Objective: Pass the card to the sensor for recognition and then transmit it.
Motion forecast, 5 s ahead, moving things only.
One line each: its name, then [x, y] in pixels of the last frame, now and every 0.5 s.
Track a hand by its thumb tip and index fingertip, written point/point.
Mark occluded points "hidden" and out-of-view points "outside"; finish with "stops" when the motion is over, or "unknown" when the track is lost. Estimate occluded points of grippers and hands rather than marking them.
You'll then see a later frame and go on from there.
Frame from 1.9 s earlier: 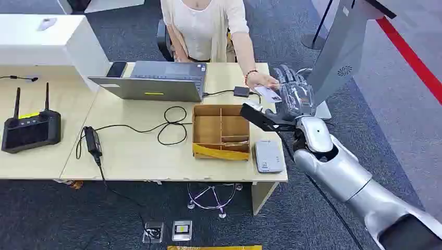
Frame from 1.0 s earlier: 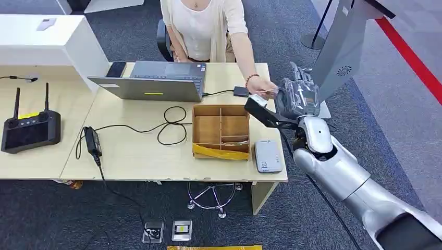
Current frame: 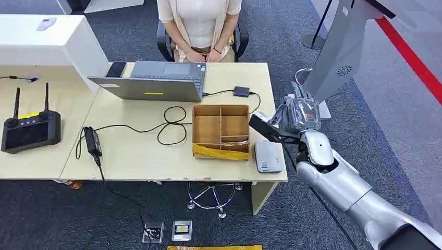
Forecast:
white ID card: [278, 115] [280, 128] [282, 136] [272, 142] [269, 145] [269, 147] [269, 150] [279, 140] [287, 126] [287, 99] [278, 78]
robot hand: [284, 106]/[287, 98] [286, 118]/[288, 111] [286, 126]/[289, 119] [276, 134]/[279, 127] [273, 138]/[276, 131] [273, 141]/[276, 134] [273, 144]/[276, 137] [280, 133]/[282, 126] [285, 119]/[288, 111] [284, 92]/[289, 81] [274, 71]/[281, 64]
human hand on the left: [201, 55]/[204, 61] [200, 55]/[203, 61] [201, 55]/[203, 60] [202, 52]/[203, 59] [208, 50]/[210, 57] [215, 48]/[219, 55] [222, 46]/[228, 52] [208, 48]/[212, 54] [197, 49]/[199, 56] stops
human hand on the right: [210, 55]/[207, 61] [208, 56]/[205, 62] [207, 54]/[204, 61] [207, 51]/[204, 59] [211, 48]/[211, 57] [217, 46]/[219, 54] [222, 43]/[227, 51] [211, 47]/[211, 55] [202, 51]/[199, 59] stops

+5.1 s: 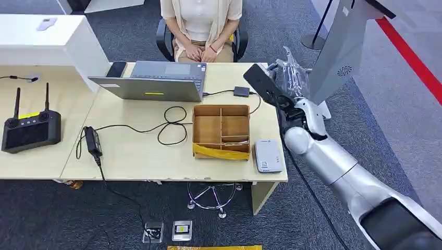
white ID card: [276, 75] [278, 78] [270, 80] [265, 80] [256, 77] [247, 73] [246, 75] stops
robot hand: [272, 68]/[279, 61] [275, 72]/[282, 67] [267, 74]/[273, 69] [264, 76]/[270, 68] [261, 83]/[267, 63] [265, 103]/[275, 69] [255, 127]/[263, 86] [245, 150]/[252, 104] [230, 155]/[235, 110] [218, 158]/[223, 117] [225, 157]/[232, 119]
human hand on the right: [204, 53]/[202, 60] [204, 54]/[201, 61] [254, 76]/[260, 82] [261, 80]/[269, 86] [252, 76]/[260, 80] [240, 67]/[250, 69] [225, 61]/[230, 66] [211, 56]/[210, 62] [206, 48]/[204, 57] stops

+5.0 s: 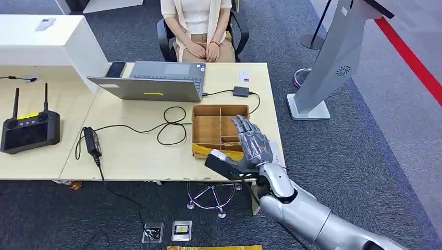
robot hand: [225, 157]/[232, 119] [231, 155]/[237, 119] [233, 153]/[240, 119] [235, 150]/[241, 120] [236, 149]/[245, 122] [235, 150]/[242, 123] [234, 151]/[241, 124] [232, 151]/[239, 125] [229, 151]/[235, 127] [233, 148]/[235, 136] [239, 139]/[241, 130]

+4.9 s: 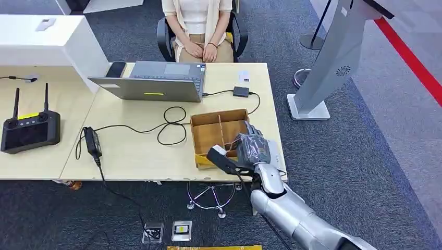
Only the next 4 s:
yellow patterned card: [235, 144] [245, 119] [262, 83] [268, 78] [263, 79] [257, 79] [249, 77] [245, 76] [243, 77]
robot hand: [237, 145]/[239, 135] [248, 116]/[250, 107] [268, 77]/[270, 68] [273, 72]/[277, 62] [268, 74]/[272, 64] [262, 76]/[266, 65] [253, 86]/[264, 58] [269, 88]/[293, 57] [286, 85]/[316, 61]
human hand on the right: [206, 50]/[204, 59] [206, 50]/[204, 59] [205, 50]/[203, 59] [232, 52]/[236, 62] [243, 60]/[249, 69] [248, 70]/[254, 76] [247, 72]/[253, 76] [235, 64]/[241, 69] [227, 60]/[234, 65]

